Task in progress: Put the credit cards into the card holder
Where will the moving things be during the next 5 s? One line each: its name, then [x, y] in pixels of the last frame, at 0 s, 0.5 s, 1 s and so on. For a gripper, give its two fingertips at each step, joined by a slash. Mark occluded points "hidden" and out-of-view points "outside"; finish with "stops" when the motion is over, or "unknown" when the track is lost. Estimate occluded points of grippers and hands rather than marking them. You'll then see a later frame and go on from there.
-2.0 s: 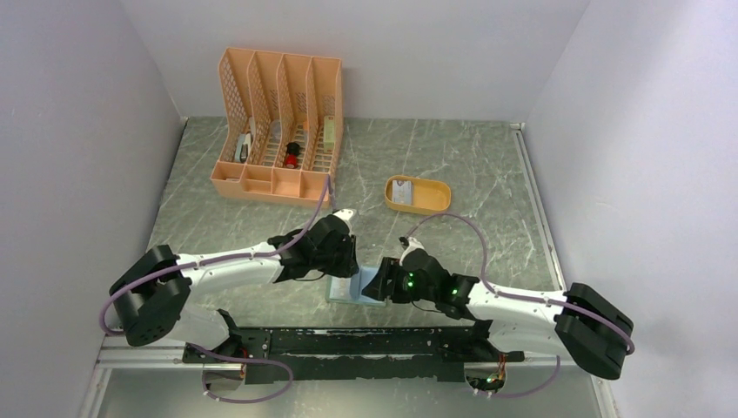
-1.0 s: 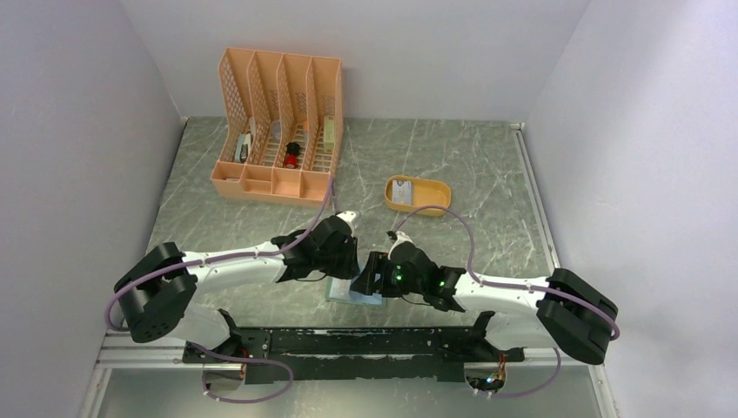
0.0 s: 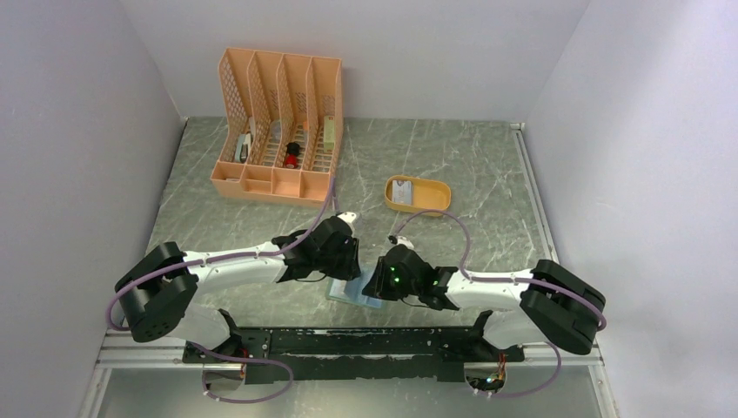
robot's right gripper: [363, 291]/[368, 292] [372, 294]/[376, 295] [384, 292]/[393, 294] [350, 289]/[359, 290] [350, 291]/[358, 293] [362, 292]/[365, 293] [367, 292]/[370, 292] [368, 292]/[371, 293] [370, 293]/[381, 296] [365, 288]/[378, 291] [352, 291]/[365, 291]

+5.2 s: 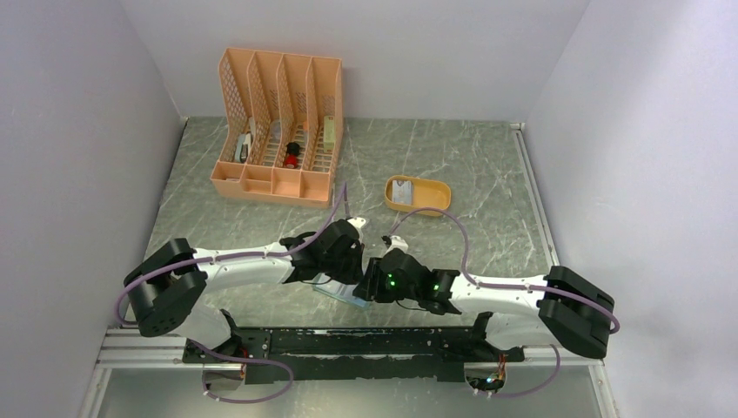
robot's left gripper: [363, 280]/[363, 280] [363, 279]/[363, 279] [363, 280]/[363, 280] [355, 272]/[369, 277] [345, 275]/[362, 279] [348, 279]/[361, 282] [352, 281]/[359, 283] stops

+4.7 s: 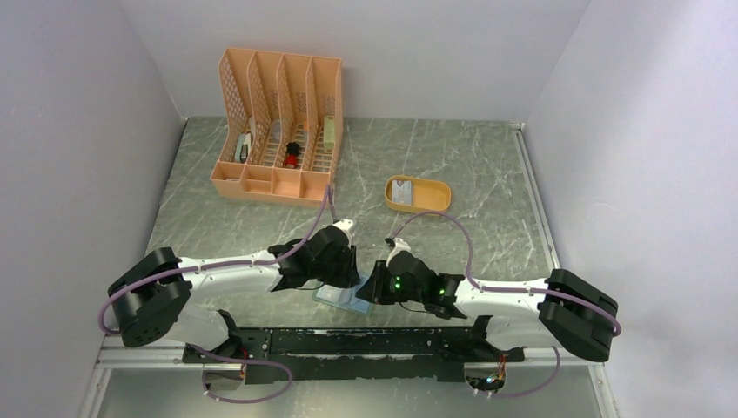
robot's left gripper: [354, 280]/[359, 281] [354, 280]/[359, 281] [355, 280]/[359, 281] [354, 280]/[359, 281] [354, 280]/[358, 281] [350, 280]/[359, 283] [345, 269]/[360, 273] [339, 275]/[353, 278] [343, 278]/[348, 279] [345, 280]/[345, 280] [325, 280]/[338, 281]
robot's right gripper: [357, 293]/[361, 293] [355, 293]/[362, 293] [350, 294]/[362, 294] [349, 294]/[357, 294] [354, 294]/[356, 294] [356, 295]/[356, 295] [356, 291]/[357, 291] [353, 291]/[353, 291] [366, 294]/[366, 294] [380, 299]/[380, 299] [382, 301]/[382, 301]

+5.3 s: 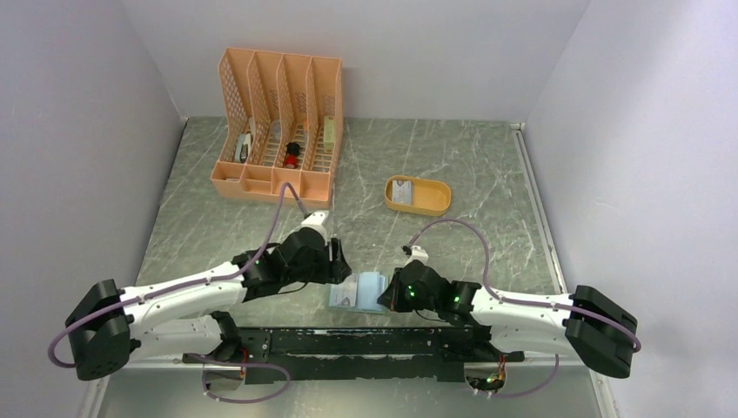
robot's left gripper: [333, 269]/[351, 271] [350, 287]/[365, 292] [347, 286]/[361, 290] [340, 282]/[355, 285] [335, 278]/[354, 283] [330, 291]/[350, 297] [334, 269]/[357, 272] [340, 268]/[362, 272] [346, 272]/[350, 273] [340, 276]/[343, 277] [326, 264]/[337, 265]
robot's right gripper: [380, 299]/[380, 299] [376, 297]/[382, 297] [373, 292]/[377, 293] [365, 290]/[367, 290] [364, 290]/[365, 291] [362, 290]/[363, 290] [360, 289]/[362, 289] [359, 289]/[361, 289] [360, 287]/[363, 288] [354, 280]/[358, 280] [368, 294]/[373, 295]

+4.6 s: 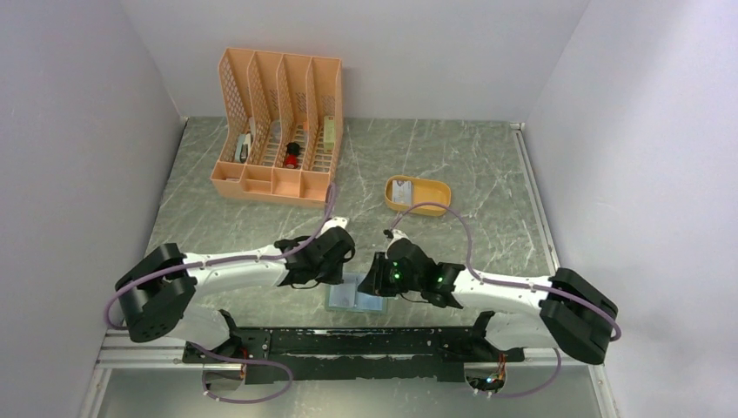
robot's left gripper: [337, 275]/[341, 275] [335, 263]/[344, 265] [311, 263]/[328, 265] [303, 270]/[323, 271] [303, 273]/[324, 274] [303, 275]/[324, 276] stops
robot's right gripper: [359, 287]/[363, 287] [370, 292]/[374, 292] [388, 231]/[401, 236] [411, 187]/[425, 196] [398, 189]/[418, 201] [404, 194]/[417, 201] stops

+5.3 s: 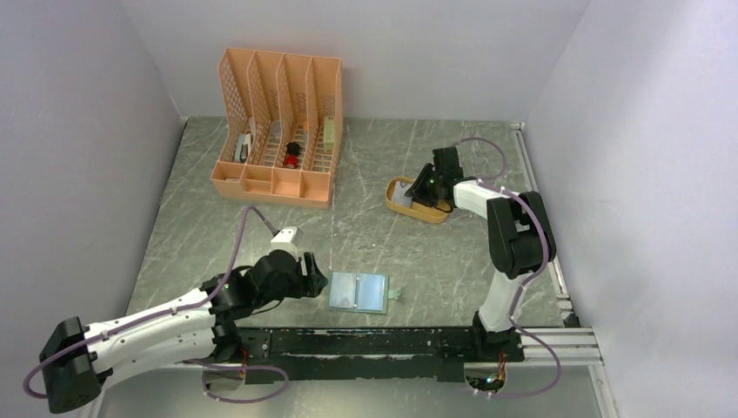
orange oval tray: [416, 200] [416, 200] [416, 200] [416, 200] [417, 200] [416, 211] [409, 233] [400, 238] [392, 239] [386, 236] [386, 236]
robot's left gripper: [306, 279]/[326, 280] [306, 279]/[327, 281] [314, 269]/[336, 272] [318, 260]/[339, 264] [315, 259]/[336, 263] [313, 262]/[334, 265] stops
robot's right gripper: [407, 195]/[413, 199] [413, 196]/[415, 197] [416, 201]/[422, 206] [389, 193]/[408, 196] [392, 206]/[413, 206] [387, 214]/[405, 213] [386, 240]/[396, 237] [388, 252]/[391, 251] [384, 252]/[385, 252] [377, 252]/[378, 252] [378, 250]/[387, 243]

